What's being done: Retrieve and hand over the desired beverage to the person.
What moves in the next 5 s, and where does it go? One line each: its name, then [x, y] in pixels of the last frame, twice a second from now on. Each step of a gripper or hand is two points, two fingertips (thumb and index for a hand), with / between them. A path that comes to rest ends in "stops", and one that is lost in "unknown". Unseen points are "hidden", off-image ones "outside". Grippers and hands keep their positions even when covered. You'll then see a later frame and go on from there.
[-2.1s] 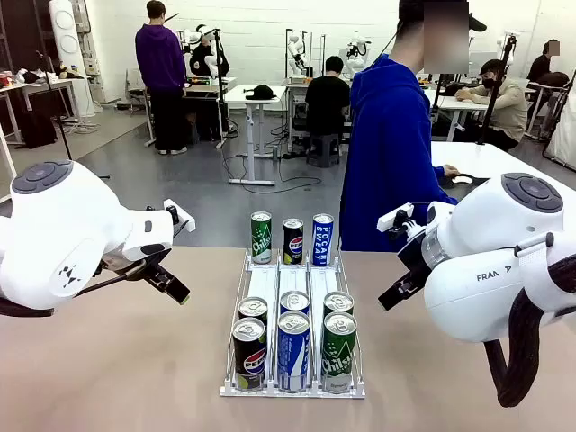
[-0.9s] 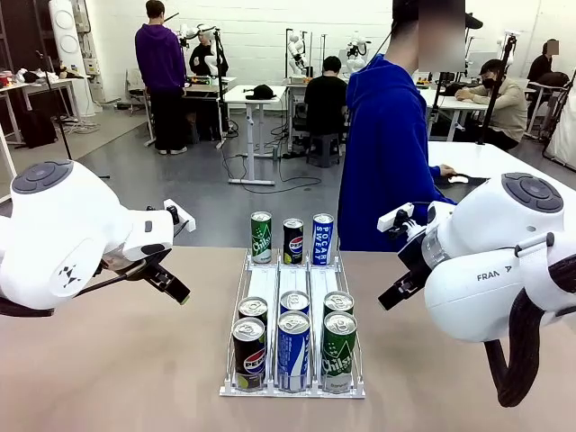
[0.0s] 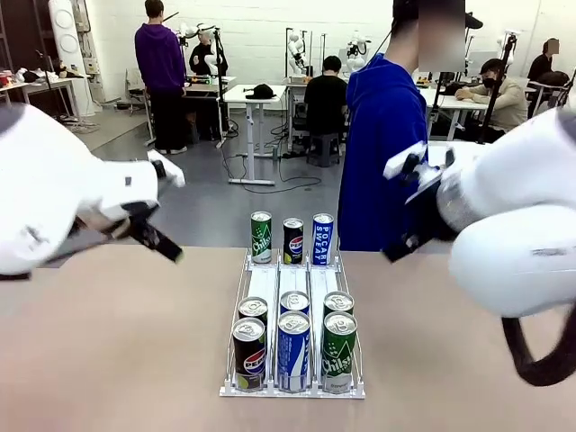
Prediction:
black serving tray: hidden [491, 199] [483, 198] [468, 197] [433, 194] [387, 189] [341, 185] [314, 183] [301, 183] [290, 187] [288, 190]
hand on the left: outside [510, 216]/[504, 222] [501, 215]/[495, 221] [469, 208]/[468, 215] [413, 198]/[415, 205] [349, 187]/[351, 194] [284, 176]/[287, 183] [246, 173]/[253, 176] [226, 171]/[237, 173] [217, 168]/[224, 178] [216, 174]/[221, 183]
hand on the right: outside [450, 167]/[448, 174] [449, 168]/[445, 174] [456, 170]/[451, 175] [444, 171]/[440, 177] [415, 172]/[413, 179] [386, 172]/[387, 182] [375, 173]/[375, 183] [373, 173]/[370, 183] [360, 174]/[359, 185] [357, 175]/[357, 186]
robot's left gripper: [178, 257]/[148, 235] [126, 184]/[92, 157] [125, 189]/[93, 166] [46, 174]/[39, 178] [3, 167]/outside [2, 168]/outside stops
robot's right gripper: [420, 229]/[387, 252] [481, 156]/[438, 187] [486, 161]/[444, 189] [544, 207]/[523, 200] outside outside stops

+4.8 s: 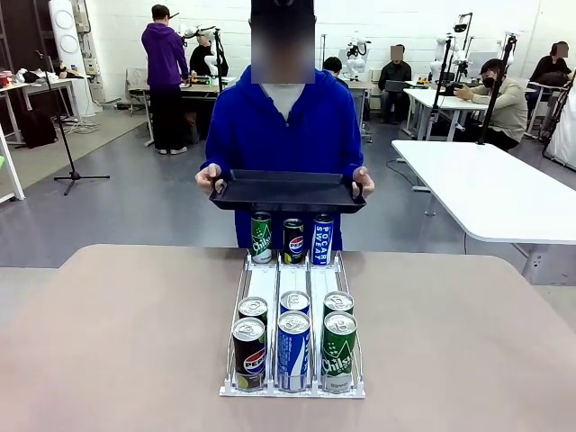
black serving tray: [287, 192] [290, 186] [301, 186] [305, 189] [305, 192] [305, 194] [307, 194] [308, 195] [308, 197] [309, 199] [302, 199]
green Chilsung cider can: [261, 238] [261, 238] [261, 238] [261, 238] [261, 207] [261, 169] [261, 150] [265, 184] [263, 218] [262, 237] [262, 237]
hand on the left: [213, 174]/[220, 184] [220, 174]/[221, 182] [233, 175]/[230, 184] [255, 180]/[236, 191] [266, 167]/[243, 175] [273, 148]/[250, 152] [275, 133]/[251, 136] [278, 169]/[255, 174] [276, 199]/[251, 207] [255, 194]/[237, 210] [244, 183]/[237, 198]
hand on the right: [356, 177]/[356, 188] [359, 171]/[358, 183] [360, 175]/[364, 188] [361, 179]/[367, 193] [361, 181]/[367, 195] [361, 182]/[367, 196] [362, 183]/[368, 196] [363, 183]/[369, 197] [363, 184]/[370, 198] [364, 186]/[371, 200] [358, 188]/[364, 203]

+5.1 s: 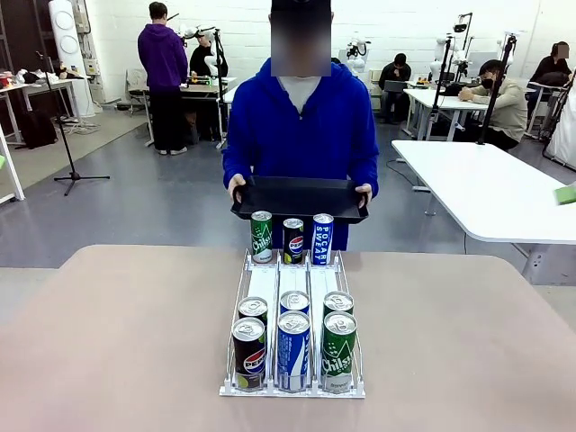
black serving tray: [300, 199] [291, 202] [291, 198] [297, 188] [297, 184] [298, 180] stops
hand on the left: [244, 183]/[239, 197] [234, 185]/[228, 200] [233, 182]/[227, 196] [232, 174]/[233, 186] [235, 169]/[234, 182] [238, 165]/[235, 178] [239, 162]/[236, 175] stops
hand on the right: [356, 189]/[362, 203] [347, 192]/[353, 205] [347, 188]/[353, 201] [353, 178]/[359, 191] outside outside outside outside outside outside outside
robot's right gripper: outside/[548, 203] [446, 265]/[393, 253] [423, 277]/[368, 264] [422, 277]/[366, 264] [413, 282]/[357, 271] [377, 304]/[323, 302] [372, 314]/[320, 318] [376, 321]/[324, 323] [378, 325]/[325, 326] [378, 330]/[325, 331] [372, 333]/[319, 332]

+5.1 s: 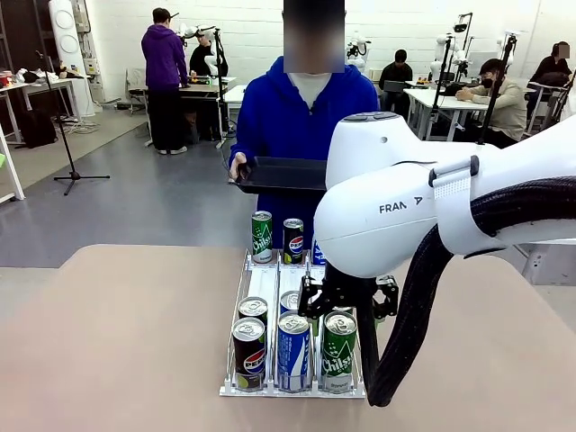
black serving tray: [301, 177] [307, 176] [308, 174] [303, 176] [296, 180] [293, 194] [291, 213] [290, 233] stops
green Chilsung cider can: [338, 352] [339, 352] [342, 345] [343, 295] [342, 221] [337, 190] [329, 187] [321, 185] [321, 185] [321, 185] [326, 180]
green Chilsung cider can: [337, 328] [337, 328] [337, 330] [337, 337] [339, 348] stops
hand on the left: [244, 161]/[239, 175] [250, 161]/[245, 174] [253, 159]/[248, 171] [245, 160]/[239, 172] [232, 164]/[224, 176] [222, 177]/[215, 189] [214, 197]/[208, 209] [205, 216]/[201, 229] [204, 215]/[200, 228] [209, 213]/[204, 226] [208, 210]/[203, 223]
hand on the right: outside outside outside outside [375, 169]/[373, 185] [373, 178]/[374, 194] [370, 192]/[375, 210] [366, 206]/[376, 226] [364, 206]/[375, 225] [370, 206]/[381, 226] [370, 205]/[379, 225]
robot's right gripper: [368, 335]/[320, 334] [358, 337]/[325, 337] [359, 337]/[327, 337] [388, 294]/[347, 290] [374, 192]/[331, 185] [351, 169]/[314, 164] [344, 167]/[309, 162] [342, 167]/[306, 162] [343, 167]/[307, 162] [342, 167]/[306, 162] [345, 165]/[311, 159]

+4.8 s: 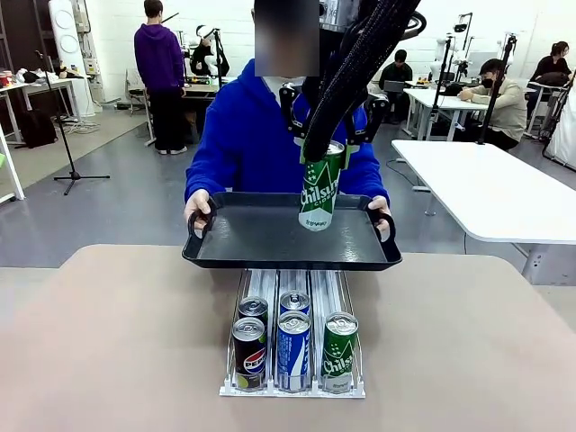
black serving tray: [292, 230] [290, 228] [292, 225] [292, 222] [292, 223] [292, 224] [293, 211] [292, 188] [291, 179] [329, 174] [371, 167]
green Chilsung cider can: [321, 185] [333, 172] [347, 178] [341, 191] [339, 197] [338, 201] [338, 189] [334, 166] [329, 157] [362, 150] [398, 141]
hand on the left: [208, 212]/[203, 224] [208, 209]/[203, 221] [211, 206]/[206, 218] [212, 204]/[207, 216] [213, 205]/[208, 217] [214, 206]/[208, 218] [217, 192]/[212, 204] [223, 171]/[217, 182] [225, 167]/[219, 176] [258, 168]/[258, 180] [306, 164]/[311, 177]
hand on the right: [370, 205]/[380, 225] [370, 204]/[379, 224] [371, 203]/[381, 222] [371, 200]/[381, 219] [370, 201]/[380, 220] [370, 202]/[379, 222] [369, 192]/[378, 210] [363, 173]/[371, 189] [354, 165]/[364, 179] [374, 156]/[383, 167] outside
robot's right gripper: [342, 168]/[307, 162] [352, 158]/[322, 151] [365, 164]/[336, 160] [357, 177]/[330, 173] [360, 187]/[322, 183] [364, 185]/[320, 181] [376, 157]/[328, 154] [458, 150]/[414, 152] [491, 206]/[452, 206] [490, 201]/[451, 202] [490, 201]/[451, 202]

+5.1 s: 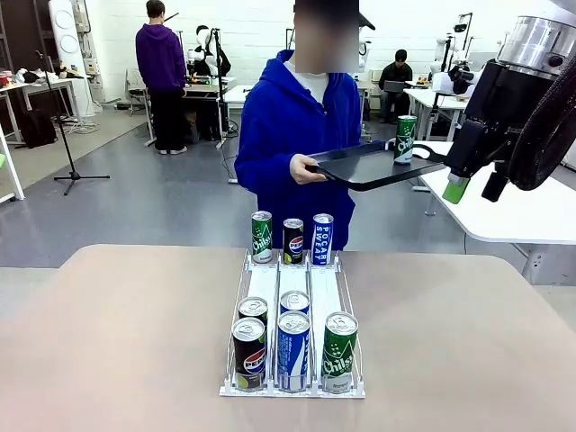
black serving tray: [379, 166] [364, 166] [331, 166] [310, 171] [297, 176] [292, 178] [290, 180] [289, 181] stops
green Chilsung cider can: [405, 139] [395, 141] [365, 144] [342, 149] [330, 155] [325, 157] [323, 160] stops
blue Pocari Sweat can: [322, 239] [322, 239] [322, 239] [322, 239] [322, 239] [322, 239] [324, 234] [331, 170] [334, 137] [331, 167] [325, 220]
hand on the left: [316, 163]/[322, 176] [300, 165]/[304, 177] [270, 159]/[268, 175] [251, 163]/[247, 174] [240, 167]/[235, 176] [236, 168]/[233, 177] [234, 170]/[231, 179] stops
hand on the right: outside outside [376, 156]/[387, 164] [367, 152]/[375, 173] [366, 164]/[378, 176] [325, 205]/[337, 214] [317, 211]/[324, 222] [328, 145]/[333, 157] [333, 110]/[338, 122] [328, 141]/[334, 153] [321, 195]/[326, 207]
robot's right gripper: [490, 201]/[451, 202] [490, 201]/[451, 202] [517, 174]/[486, 184] outside outside stops

